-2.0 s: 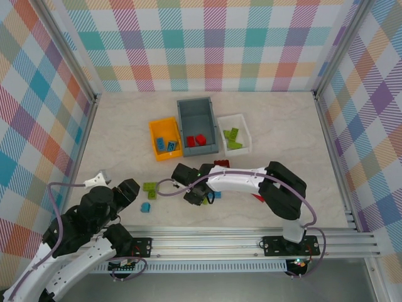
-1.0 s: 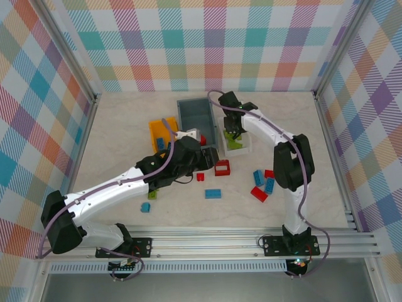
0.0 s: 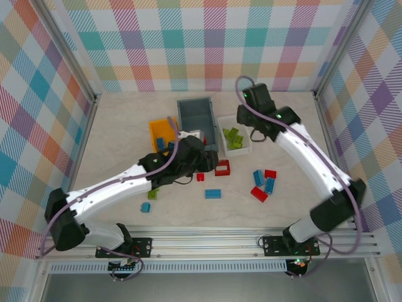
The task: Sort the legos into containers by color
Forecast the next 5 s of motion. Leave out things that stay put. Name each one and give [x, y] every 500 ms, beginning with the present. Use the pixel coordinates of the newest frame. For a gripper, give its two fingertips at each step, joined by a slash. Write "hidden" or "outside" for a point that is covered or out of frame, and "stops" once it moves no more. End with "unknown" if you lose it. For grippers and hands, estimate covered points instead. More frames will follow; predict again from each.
long blue lego brick: [258, 177] [258, 177] [258, 177] hidden hidden hidden hidden [168, 134] stops
robot's left gripper: [204, 159]/[215, 158] [243, 175]/[258, 176] [252, 177]/[265, 177] [252, 179]/[258, 179] [211, 154]/[218, 154] [164, 136]/[170, 134] [163, 133]/[173, 130] [136, 129]/[147, 123] [99, 174]/[110, 164] [104, 175]/[114, 165] [128, 168]/[137, 160]
robot's right gripper: [243, 112]/[255, 113] [273, 149]/[289, 154] [277, 152]/[292, 157] [277, 152]/[292, 157] [243, 153]/[255, 153] [190, 173]/[201, 167] [187, 172]/[199, 166] [165, 189]/[177, 180] [141, 195]/[153, 180] [147, 190]/[154, 181] [158, 171]/[163, 167]

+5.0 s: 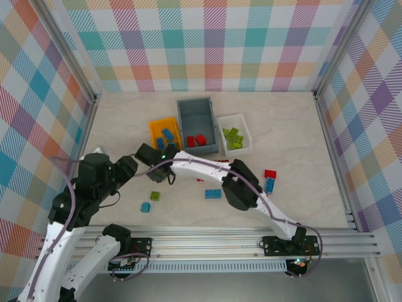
robot's left gripper: [124, 170]/[134, 161] [186, 151]/[196, 147] [205, 161]/[217, 160] [205, 161]/[217, 160] [203, 175]/[217, 175] [255, 185]/[270, 191] [262, 182]/[276, 189] [259, 182]/[265, 185] [201, 143]/[208, 143] [162, 135]/[167, 133] [159, 139]/[170, 135]
robot's right gripper: [156, 175]/[161, 170] [221, 132]/[228, 131] [232, 122]/[238, 122] [227, 119]/[239, 121] [237, 109]/[252, 111] [277, 137]/[296, 142] [293, 142]/[312, 148] [288, 144]/[307, 151] [240, 148]/[255, 146] [195, 156]/[209, 149] [191, 156]/[206, 148]

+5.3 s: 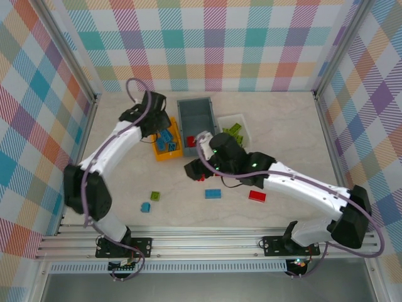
small green lego brick: [155, 196] [155, 196] hidden hidden hidden hidden [230, 142] hidden hidden [230, 141] [230, 141]
robot's left gripper: [152, 127]/[164, 122] [107, 164]/[120, 153] [102, 169]/[115, 158] [112, 169]/[124, 159] [166, 155]/[177, 147] [207, 159]/[221, 157] [215, 163]/[229, 163] [229, 163]/[243, 164] [212, 181]/[228, 186] [211, 188]/[220, 202] [213, 188]/[220, 198]
robot's right gripper: [186, 167]/[200, 157] [165, 206]/[174, 190] [155, 203]/[163, 189] [160, 197]/[163, 191] [215, 138]/[221, 136] [231, 137]/[238, 137] [231, 132]/[244, 133] [251, 120]/[266, 123] [248, 141]/[266, 143] [249, 159]/[266, 162] [249, 160]/[265, 163]

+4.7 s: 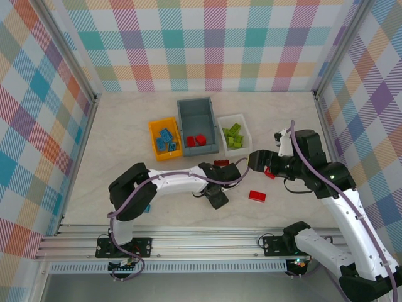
robot's left gripper: [211, 188]/[219, 201] [211, 187]/[219, 198] [211, 179]/[220, 192] [212, 189]/[216, 195] [184, 156]/[190, 158] [162, 146]/[169, 145] [159, 145]/[169, 143] [165, 137]/[179, 135] [193, 161]/[207, 163] [189, 163]/[204, 165] [160, 157]/[175, 156]
robot's right gripper: [249, 159]/[265, 163] [248, 160]/[264, 164] [248, 159]/[264, 163] [248, 160]/[264, 163] [229, 168]/[241, 164] [192, 173]/[206, 164] [219, 164]/[237, 164] [264, 170]/[280, 183] [263, 171]/[278, 181] [264, 168]/[273, 173] [200, 133]/[210, 134]

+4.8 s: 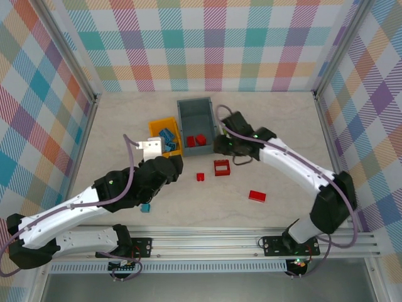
small blue lego brick: [145, 207] [145, 207] [145, 207] [145, 207] [145, 207] hidden hidden hidden hidden [160, 140] [160, 140]
robot's left gripper: [162, 157]/[178, 156] [161, 157]/[176, 156] [155, 167]/[170, 166] [135, 197]/[152, 190] [140, 216]/[151, 200] [145, 210]/[147, 201] [152, 182]/[155, 176] [160, 139]/[164, 134] [158, 137]/[168, 129] [190, 142]/[205, 139] [203, 181]/[218, 185]
robot's right gripper: [219, 146]/[229, 147] [191, 128]/[200, 129] [189, 128]/[203, 130] [187, 128]/[203, 128] [184, 200]/[195, 188] [180, 204]/[189, 191] [185, 194]/[197, 184] [185, 177]/[199, 170] [199, 180]/[214, 175] [247, 182]/[266, 190] [247, 194]/[266, 201]

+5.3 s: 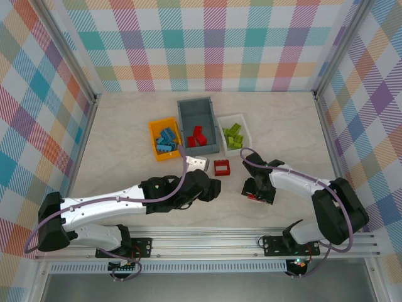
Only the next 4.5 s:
long red lego brick: [256, 196] hidden hidden hidden [190, 126] [190, 126] [190, 126] hidden hidden hidden
small red lego brick: hidden hidden [200, 177] hidden hidden hidden hidden hidden [203, 131] hidden
robot's left gripper: [202, 180]/[217, 183] [183, 168]/[199, 169] [175, 164]/[191, 164] [180, 169]/[196, 169] [184, 176]/[199, 175] [196, 176]/[208, 176] [200, 172]/[207, 172] [199, 122]/[205, 121] [194, 126]/[205, 124] [191, 130]/[202, 128]
robot's right gripper: [248, 194]/[264, 200] [222, 164]/[236, 165] [190, 119]/[202, 122] [188, 120]/[202, 126] [197, 106]/[211, 112] [234, 155]/[248, 159] [239, 161]/[253, 165] [230, 167]/[243, 169] [223, 174]/[239, 174] [222, 164]/[230, 164]

